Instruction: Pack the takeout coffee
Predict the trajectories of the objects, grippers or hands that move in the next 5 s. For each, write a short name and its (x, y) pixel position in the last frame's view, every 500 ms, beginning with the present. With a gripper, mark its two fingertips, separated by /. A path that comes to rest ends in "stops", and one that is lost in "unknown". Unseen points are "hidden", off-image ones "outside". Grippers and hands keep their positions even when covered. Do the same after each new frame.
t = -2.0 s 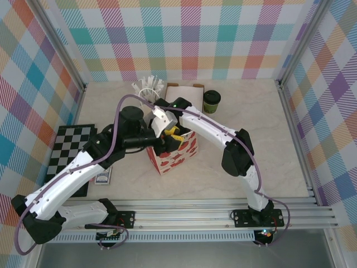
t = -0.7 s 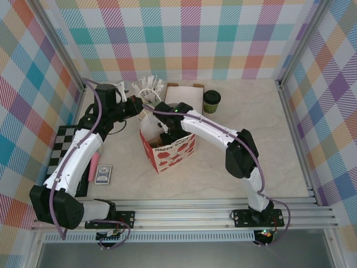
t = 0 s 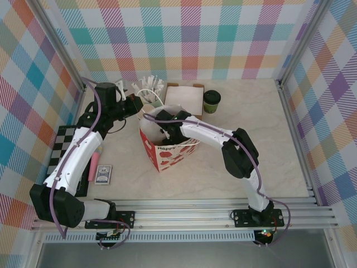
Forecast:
robot's right gripper: (172, 152)/(177, 149) (168, 148)/(177, 144) (175, 154)/(176, 153) (175, 156)/(179, 153) (176, 161)/(179, 159) (174, 158)/(179, 155) (166, 156)/(175, 151) (176, 157)/(176, 157) (180, 161)/(181, 161) (177, 160)/(178, 160) (177, 160)/(178, 160)

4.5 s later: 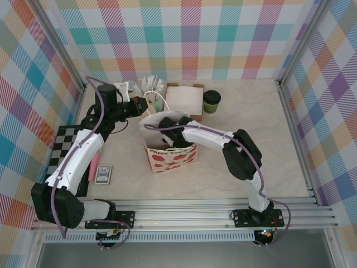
robot's left gripper: (147, 102)/(148, 102) (147, 102)/(148, 102) (148, 102)/(148, 102) (148, 102)/(149, 102) (148, 102)/(148, 102) (148, 102)/(148, 102) (149, 103)/(149, 103) (144, 102)/(153, 101) (123, 125)/(141, 119) (124, 128)/(143, 121) (130, 125)/(148, 119)
robot's right gripper: (178, 160)/(178, 160) (177, 160)/(178, 160) (176, 162)/(178, 161) (176, 161)/(179, 159) (169, 155)/(178, 150) (159, 142)/(174, 135) (155, 127)/(173, 117) (170, 102)/(189, 91) (179, 115)/(191, 106) (184, 108)/(184, 108) (190, 123)/(204, 118)

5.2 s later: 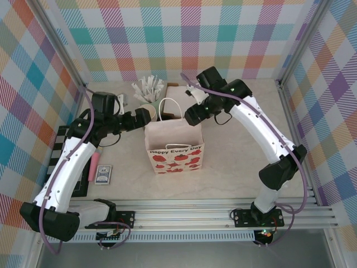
red and white paper bag: (175, 145) (174, 145) (174, 135) (181, 142) (176, 142) (172, 139) (171, 137) (172, 137) (186, 127) (191, 123) (180, 134)
brown cardboard cup carrier: hidden hidden (173, 141) (180, 149) (175, 150) (172, 147) (171, 145) (171, 145) (188, 135) (194, 130) (181, 141)
robot's left gripper: (131, 123)/(149, 117) (130, 124)/(148, 118) (127, 123)/(146, 117) (121, 120)/(140, 111) (124, 120)/(143, 112) (128, 119)/(147, 112) (127, 120)/(146, 113) (125, 119)/(143, 111) stops
robot's right gripper: (189, 119)/(202, 110) (181, 125)/(184, 119) (187, 121)/(187, 121) (194, 132)/(195, 131) (188, 132)/(188, 132) (186, 130)/(188, 130) (182, 131)/(184, 131) (178, 129)/(184, 129) (180, 124)/(201, 119) (196, 110)/(205, 109) (185, 119)/(190, 119)

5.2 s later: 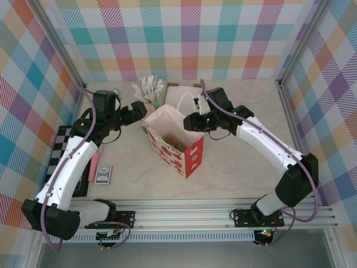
green coffee cup with black lid: hidden hidden hidden (211, 102) (211, 102) (211, 102) (211, 102) (212, 103) (215, 109) (217, 114) (219, 120)
robot's left gripper: (124, 117)/(143, 109) (139, 108)/(156, 109) (144, 108)/(160, 111) (132, 104)/(152, 104) (115, 112)/(136, 104) (117, 118)/(135, 107) (114, 119)/(133, 108) (112, 119)/(131, 108) (111, 120)/(130, 109) (111, 120)/(131, 109) (116, 121)/(134, 110)
robot's right gripper: (184, 126)/(189, 126) (181, 126)/(196, 125) (186, 127)/(205, 124) (206, 114)/(226, 113) (215, 96)/(234, 101) (219, 91)/(237, 97) (210, 88)/(225, 93) (205, 92)/(221, 96) (205, 97)/(221, 100) (207, 97)/(219, 100) (213, 117)/(227, 120)

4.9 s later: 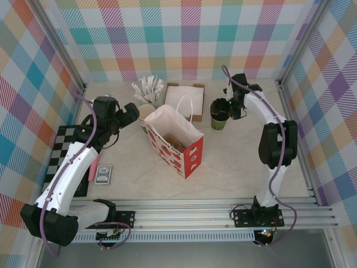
green coffee cup with black lid: (219, 119) (220, 126) (220, 131) (220, 131) (220, 131) (220, 131) (221, 131) (221, 131) stops
robot's left gripper: (115, 120)/(133, 110) (125, 121)/(142, 112) (137, 124)/(152, 118) (145, 119)/(149, 118) (152, 111)/(154, 110) (154, 109)/(155, 109) (153, 110)/(161, 110) (140, 110)/(159, 109) (135, 111)/(155, 109) (126, 110)/(147, 106) (119, 109)/(140, 103)
robot's right gripper: (212, 113)/(226, 116) (214, 126)/(228, 128) (214, 126)/(232, 129) (214, 121)/(233, 122) (212, 124)/(232, 125) (212, 127)/(231, 128) (212, 128)/(231, 128) (212, 130)/(231, 129) (213, 130)/(230, 129) (215, 131)/(231, 129) (218, 131)/(234, 130)

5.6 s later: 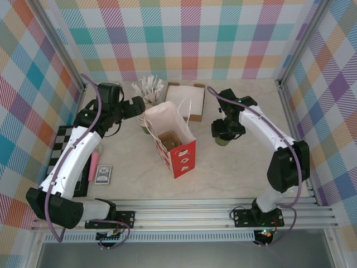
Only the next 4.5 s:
green coffee cup with black lid: (224, 134) (205, 119) (186, 103) (168, 94) (152, 112) (158, 120) (163, 128) (168, 136) (171, 141) (175, 145)
brown cardboard cup carrier: (172, 145) (172, 145) (172, 145) (172, 145) (172, 145) (172, 146) (172, 146) (172, 146) (174, 149) (176, 151)
robot's left gripper: (119, 110)/(139, 104) (122, 110)/(142, 103) (138, 115)/(149, 114) (144, 121)/(144, 121) (141, 123)/(141, 123) (141, 124)/(141, 123) (138, 125)/(138, 125) (139, 126)/(139, 126) (147, 123)/(147, 123) (133, 119)/(148, 115)
robot's right gripper: (217, 135)/(234, 133) (219, 118)/(238, 114) (202, 93)/(223, 85) (167, 103)/(186, 90) (155, 117)/(173, 106) (158, 126)/(175, 115) (164, 135)/(181, 126) (164, 133)/(181, 125) (164, 144)/(180, 136) (168, 146)/(183, 136)

